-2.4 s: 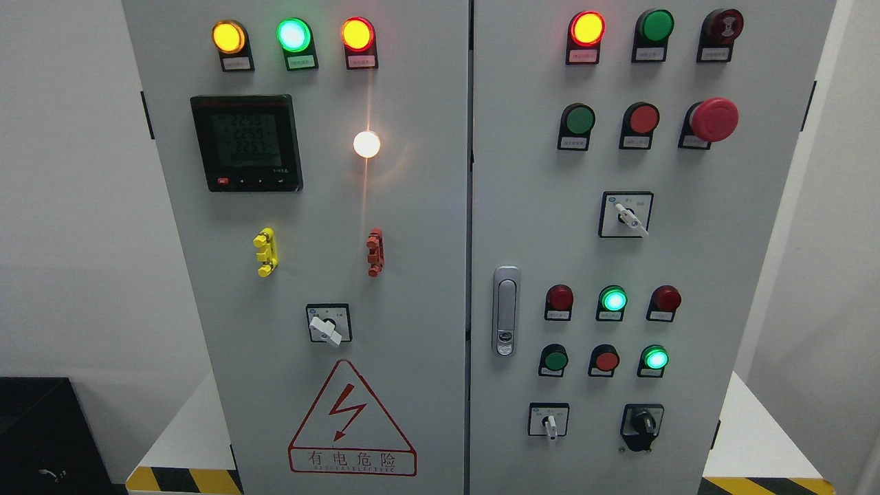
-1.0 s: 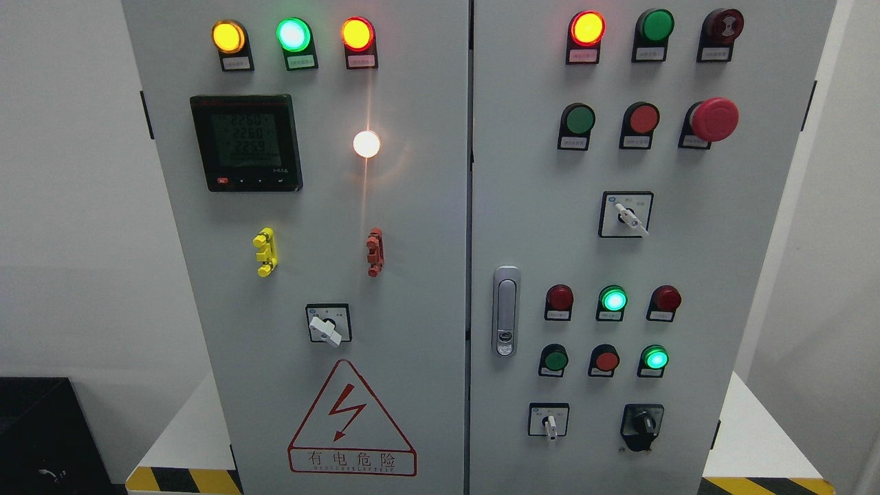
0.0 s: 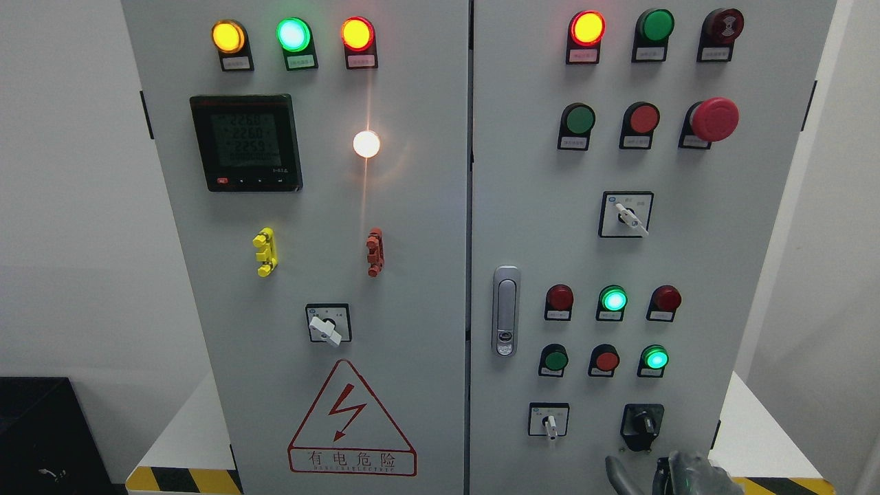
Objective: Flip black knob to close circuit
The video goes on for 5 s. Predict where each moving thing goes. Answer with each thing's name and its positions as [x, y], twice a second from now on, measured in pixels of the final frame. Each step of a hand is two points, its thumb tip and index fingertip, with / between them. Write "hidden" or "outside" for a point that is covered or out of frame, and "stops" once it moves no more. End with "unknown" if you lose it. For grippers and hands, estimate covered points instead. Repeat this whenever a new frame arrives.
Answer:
grey robot hand: [609, 458]/[675, 456] [621, 450]/[684, 449] [630, 444]/[692, 443] [637, 445]/[700, 443] [643, 445]/[708, 443] [648, 446]/[712, 441] [651, 445]/[714, 438] [648, 445]/[711, 438] [639, 443]/[701, 439] [632, 445]/[693, 443] [638, 465]/[692, 464]

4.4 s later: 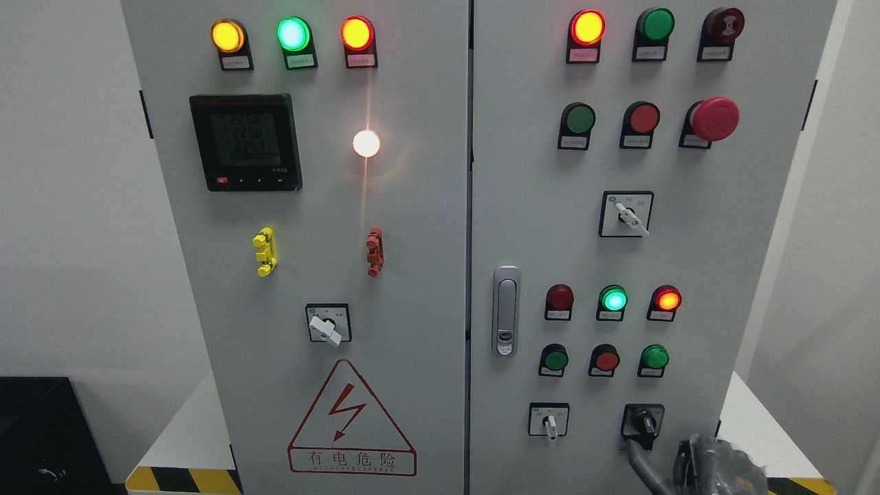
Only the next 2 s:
grey robot hand: [631, 441]/[693, 440] [637, 461]/[692, 461] [644, 481]/[692, 481] outside outside

